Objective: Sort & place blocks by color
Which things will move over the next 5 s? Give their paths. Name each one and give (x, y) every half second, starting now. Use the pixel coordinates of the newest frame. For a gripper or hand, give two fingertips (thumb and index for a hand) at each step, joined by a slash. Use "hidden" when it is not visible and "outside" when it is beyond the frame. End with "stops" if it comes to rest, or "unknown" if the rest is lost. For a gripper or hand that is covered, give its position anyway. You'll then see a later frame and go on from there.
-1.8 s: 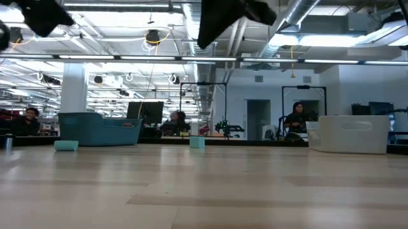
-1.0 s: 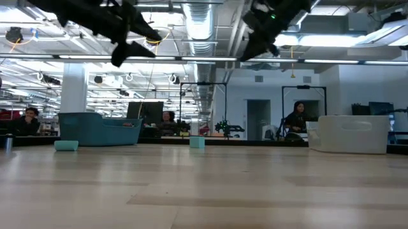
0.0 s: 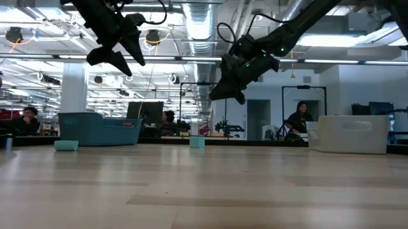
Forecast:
tan wooden block: hidden hidden hidden hidden hidden (407, 151) (353, 108) (280, 49) (250, 22) (239, 11) (231, 8)
robot's left gripper: (131, 76)/(143, 66) (129, 79)/(141, 71) (187, 75)/(192, 62) (192, 49)/(190, 36) (214, 15)/outside (224, 47)/(227, 35) (224, 57)/(228, 45) (233, 43)/(237, 10) (241, 18)/outside (242, 15)/outside (242, 9)/outside
robot's right gripper: (209, 94)/(211, 97) (236, 89)/(238, 92) (271, 90)/(272, 95) (335, 82)/(337, 90) outside outside (396, 120)/(395, 121) (282, 58)/(282, 58) (256, 21)/(256, 21) (246, 14)/(246, 15) (238, 13)/(238, 14)

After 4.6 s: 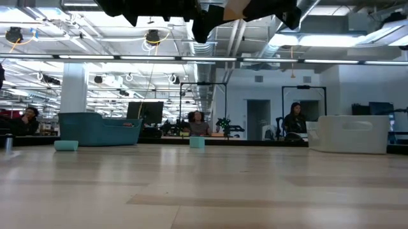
tan wooden block: (237, 8) (229, 8) (211, 20) (193, 32) (174, 44) (72, 49) (2, 26) hidden hidden hidden hidden
robot's left gripper: (242, 14)/outside (243, 6)/outside (242, 6)/outside (241, 8)/outside (189, 45)/(189, 37) (94, 75)/(93, 65) outside outside outside (41, 70)/(35, 46) (101, 87)/(109, 76)
robot's right gripper: (245, 15)/(245, 16) (238, 13)/(238, 14) (238, 14)/(238, 15) (237, 13)/(238, 18) (239, 32)/(241, 37) (237, 41)/(240, 46) (231, 60)/(235, 65) (212, 59)/(217, 66) (217, 39)/(222, 48) (210, 6)/(214, 15) (271, 70)/(275, 72)

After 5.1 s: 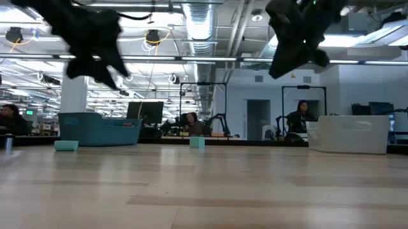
teal half-cylinder block: (66, 146) (66, 146) (67, 146) (70, 145) (128, 109) (200, 64) (206, 56) (210, 53) (213, 49) (214, 46) (229, 52)
robot's left gripper: (117, 88)/(127, 78) (99, 130)/(109, 122) (67, 138)/(64, 139) (62, 151)/(57, 152) (136, 122)/(136, 125) (202, 72)/(203, 71) (210, 60)/(212, 59) (213, 61)/(214, 59) (216, 56)/(217, 54) (218, 51)/(220, 49) (209, 63)/(212, 61)
robot's right gripper: (270, 75)/(274, 78) (280, 88)/(283, 90) (254, 93)/(255, 96) (248, 87)/(249, 91) (226, 64)/(228, 75) (208, 41)/(208, 65) (209, 44)/(210, 67) (213, 46)/(213, 55) (212, 39)/(212, 60) (211, 35)/(210, 49) (213, 45)/(213, 56)

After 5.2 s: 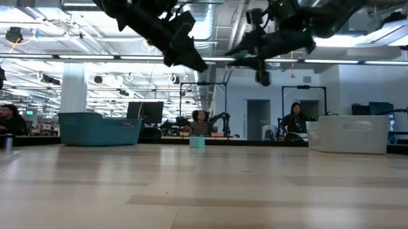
teal half-cylinder block: (240, 56) (239, 139) (228, 143) stops
teal cube block: (197, 142) (197, 142) (197, 142) (197, 142) (196, 142) (219, 100) (239, 67) (252, 70) (302, 83) hidden hidden
human hand on the left: outside outside outside outside outside outside outside outside outside (190, 22)/(203, 32) (184, 67)/(197, 77)
robot's left gripper: (203, 72)/(207, 69) (201, 93)/(205, 88) (199, 116)/(202, 115) (197, 137)/(203, 136) (193, 142)/(197, 142) (214, 110)/(216, 109) (238, 65)/(239, 65) (238, 71)/(240, 71) (232, 111)/(238, 109) (231, 113)/(235, 112) (227, 127)/(228, 126)
robot's right gripper: (224, 53)/(226, 63) (267, 68)/(268, 70) (278, 84)/(282, 87) (268, 83)/(272, 87) (269, 84)/(272, 88) (250, 77)/(254, 84) (229, 59)/(238, 80) (235, 68)/(239, 76) (307, 91)/(316, 95) (325, 105)/(340, 107) (319, 104)/(333, 107)

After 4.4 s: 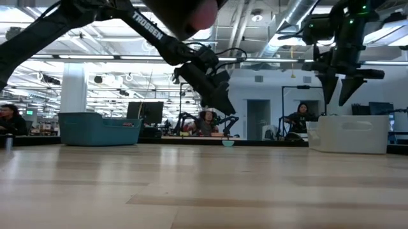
teal half-cylinder block: (228, 143) (228, 143) (228, 143) (228, 143) (228, 143) (228, 143) (228, 143) (225, 142) (219, 142) stops
human hand on the left: (191, 13)/(204, 23) (186, 58)/(198, 68) (180, 104)/(192, 113) (175, 140)/(187, 149) outside outside outside outside outside (69, 29)/(121, 83) (80, 57)/(135, 109)
robot's left gripper: (230, 114)/(235, 113) (227, 122)/(228, 120) (227, 128)/(226, 130) (224, 136)/(224, 137) (219, 139)/(220, 140) (213, 98)/(213, 98) (199, 80)/(199, 80) (199, 80)/(199, 80) (200, 97)/(202, 96) (215, 117)/(220, 115) (217, 121)/(221, 120)
robot's right gripper: (325, 104)/(340, 106) (319, 104)/(333, 107) (318, 104)/(332, 107) (318, 102)/(332, 106) (292, 94)/(302, 99) (240, 104)/(241, 105) (222, 128)/(222, 128) (231, 146)/(231, 146) (236, 119)/(236, 119) (241, 116)/(242, 116) (247, 111)/(248, 111)

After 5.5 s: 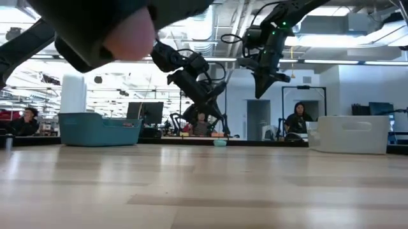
teal half-cylinder block: (220, 143) (220, 143) (220, 143) (219, 143) (217, 143) (170, 146) (137, 147) (131, 147) stops
robot's left gripper: (221, 118)/(221, 118) (211, 101)/(211, 101) (194, 108)/(194, 108) (183, 115)/(183, 115) (183, 115)/(183, 115) (180, 116)/(182, 115) (174, 119)/(178, 117) (169, 116)/(172, 113) (172, 117)/(172, 115) (156, 136)/(154, 134) (151, 135)/(152, 133)
robot's right gripper: (256, 98)/(256, 98) (239, 119)/(239, 119) (235, 144)/(236, 144) (227, 144)/(227, 144) (223, 138)/(223, 138) (215, 139)/(215, 139) (223, 114)/(223, 114) (241, 99)/(241, 99) (241, 80)/(242, 81) (254, 90)/(254, 90) (237, 59)/(238, 62)

